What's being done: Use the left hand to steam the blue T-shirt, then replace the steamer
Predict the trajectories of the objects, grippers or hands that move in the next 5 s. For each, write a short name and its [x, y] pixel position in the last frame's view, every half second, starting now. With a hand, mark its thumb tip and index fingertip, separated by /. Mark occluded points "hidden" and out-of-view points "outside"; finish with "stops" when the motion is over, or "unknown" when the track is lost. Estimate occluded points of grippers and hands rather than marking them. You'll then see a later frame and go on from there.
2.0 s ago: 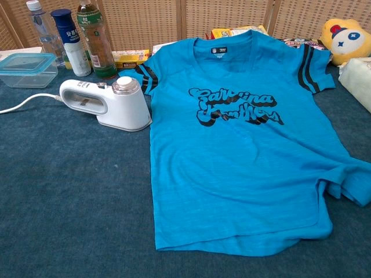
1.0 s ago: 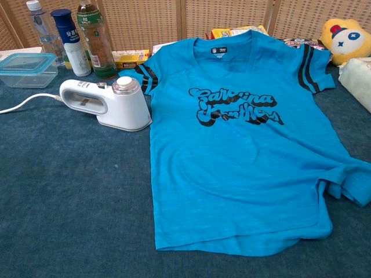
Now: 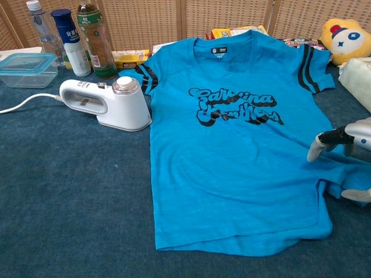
left robot hand: outside outside outside outside outside outside [25, 88]/[42, 67] [64, 97]/[79, 77] [90, 102]/[106, 78] [108, 102]/[120, 81] [104, 111]/[116, 89]
right robot hand: [343, 193]/[310, 160] [347, 194]/[327, 170] [346, 195]/[335, 177] [343, 185]/[343, 173] [340, 177]/[348, 167] [340, 175]/[350, 166] [343, 173]/[354, 164] [345, 171]/[358, 162] [346, 169]/[359, 160] [350, 167]/[363, 159] [351, 163]/[364, 156]

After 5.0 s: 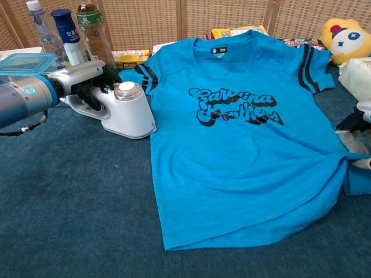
white handheld steamer: [115, 109] [109, 86] [144, 99] [187, 119] [221, 138] [238, 155] [245, 168] [225, 150] [194, 120] [191, 108] [212, 115]
left robot hand: [104, 111]/[116, 89] [94, 89]/[103, 67] [131, 98]/[143, 76] [173, 114]/[187, 96] [206, 133]/[220, 115] [220, 147]/[238, 129] [227, 157]/[246, 138] [208, 142]/[223, 122] [180, 116]/[190, 97] [178, 105]/[186, 86] [198, 113]/[206, 94]
right robot hand: [351, 163]/[364, 156] [348, 163]/[361, 155] [342, 163]/[354, 154] [353, 167]/[365, 159] [355, 173]/[367, 164] [363, 178]/[370, 170] [367, 183]/[370, 174] [368, 184]/[370, 175] [363, 179]/[370, 171] [364, 177]/[370, 168] [368, 176]/[370, 168]

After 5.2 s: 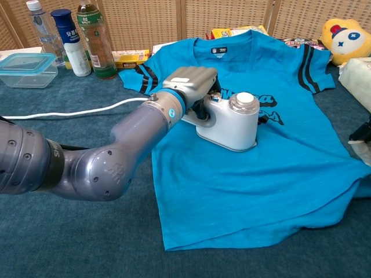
white handheld steamer: [221, 120] [217, 142] [201, 159] [185, 142] [182, 116] [182, 122] [157, 118] [109, 81] [100, 85] [111, 90] [118, 94]
left robot hand: [207, 118]/[215, 100] [203, 136]/[215, 116] [184, 151]/[201, 131] [171, 135]/[184, 116] [169, 115]/[177, 96] [169, 121]/[178, 101] [144, 115]/[155, 94] [97, 81]/[104, 59] [90, 87]/[94, 67] [101, 92]/[106, 73] [107, 97]/[113, 76]
right robot hand: [369, 176]/[370, 167] [360, 180]/[368, 171] [355, 182]/[364, 173] [359, 181]/[367, 172] [363, 180]/[370, 171] [363, 180]/[370, 171] [361, 181]/[369, 172] [359, 182]/[367, 173] [354, 182]/[363, 173] [352, 181]/[361, 172] [351, 180]/[360, 171]

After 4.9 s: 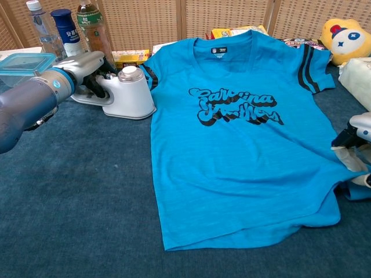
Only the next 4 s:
left robot hand: [108, 97]/[113, 77] [105, 98]/[114, 69] [106, 97]/[118, 52] [106, 99]/[118, 50] [103, 94]/[111, 39] [49, 96]/[67, 31] [0, 90]/[3, 29] outside outside
right robot hand: [351, 180]/[360, 171] [351, 180]/[361, 171] [350, 179]/[358, 170] [349, 182]/[352, 169] [361, 189]/[335, 160] [370, 175]/[336, 136] [364, 193]/[326, 123] [370, 182]/[347, 115] outside

